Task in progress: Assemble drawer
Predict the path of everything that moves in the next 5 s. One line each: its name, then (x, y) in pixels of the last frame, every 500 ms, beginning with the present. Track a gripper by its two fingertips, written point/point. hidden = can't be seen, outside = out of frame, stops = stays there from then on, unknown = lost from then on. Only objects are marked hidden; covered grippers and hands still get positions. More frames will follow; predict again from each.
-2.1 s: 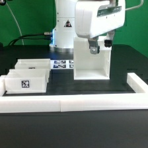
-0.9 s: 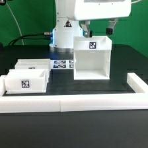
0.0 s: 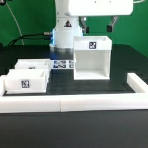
white drawer housing: (92, 58) (92, 58) (92, 58) (92, 58) (93, 59) (93, 61) (95, 64) (101, 70) (107, 73) (107, 72) (103, 70)
gripper: (89, 33)/(109, 32) (95, 36)/(116, 36) (99, 43)/(119, 42) (104, 44)/(113, 44) (108, 44)/(109, 44) (107, 44)/(109, 44) (110, 49)/(112, 49) (119, 54)/(120, 54) (125, 56)/(126, 56) (126, 56)/(128, 56) (128, 55)/(130, 55)

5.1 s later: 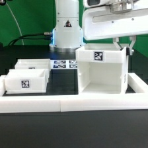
white drawer housing: (103, 69) (107, 68) (110, 68) (114, 68) (117, 70) (120, 72) stops
gripper: (126, 55)/(128, 55) (127, 55)/(129, 55) (122, 54)/(123, 54) (125, 54)/(126, 54) (129, 57)/(129, 57) (132, 61)/(132, 61) (132, 62)/(133, 63) (127, 60)/(140, 63) (121, 56)/(137, 58) (108, 42)/(128, 42) (98, 45)/(124, 42)

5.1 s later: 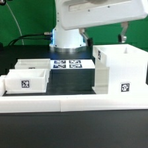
gripper: (91, 46)/(118, 43) (54, 51)/(80, 46) (59, 53)/(86, 49) (48, 61)/(73, 58) (42, 62)/(66, 59) (39, 65)/(63, 63) (36, 76)/(58, 74) (34, 82)/(56, 80) (38, 82)/(56, 81) (46, 81)/(49, 81) (47, 81)/(48, 81)

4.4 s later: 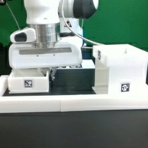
white drawer tray with knob: (29, 80) (29, 80) (33, 78) (49, 77) (60, 78) (63, 79) (65, 81) (66, 82) (74, 83) (75, 84) (75, 84)
gripper: (46, 81)/(49, 81) (47, 81)/(48, 81) (50, 78)/(51, 78) (62, 76)/(64, 76) (73, 76)/(75, 75) (72, 76)/(73, 76) (66, 78)/(67, 77) (63, 79)/(63, 78) (62, 81)/(62, 80) (63, 82)/(62, 81) (63, 82)/(63, 82)

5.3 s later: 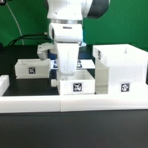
white drawer housing: (120, 73) (120, 73) (120, 73) (120, 73) (121, 73) (121, 72) (121, 72) (123, 72) (123, 72) (123, 72) (123, 73)
white drawer tray with knob: (75, 83) (80, 85) (82, 86) (85, 86) (87, 86) (87, 87) (87, 86) (90, 86) (91, 86) (94, 86) (95, 87)
gripper: (63, 83)/(63, 82) (68, 84)/(67, 83) (68, 85)/(67, 84) (73, 84)/(73, 84) (75, 85)/(74, 84) (74, 85)/(74, 84) (75, 85)/(75, 85) (79, 85)/(79, 85) (80, 85)/(79, 85) (83, 85)/(83, 85) (83, 85)/(83, 84)

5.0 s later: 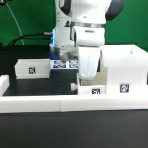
white drawer tray with knob: (95, 87) (95, 87) (95, 87) (95, 87) (96, 87) (98, 87) (99, 87) (99, 87) (99, 87) (100, 87) (101, 88)
gripper: (83, 85)/(83, 84) (83, 81)/(82, 75) (71, 72)/(72, 67) (62, 79)/(61, 72) (56, 86)/(55, 78) (69, 87)/(68, 79) (71, 87)/(72, 79) (70, 87)/(71, 79) (74, 89)/(72, 80) (78, 89)/(78, 80) (77, 89)/(77, 80)

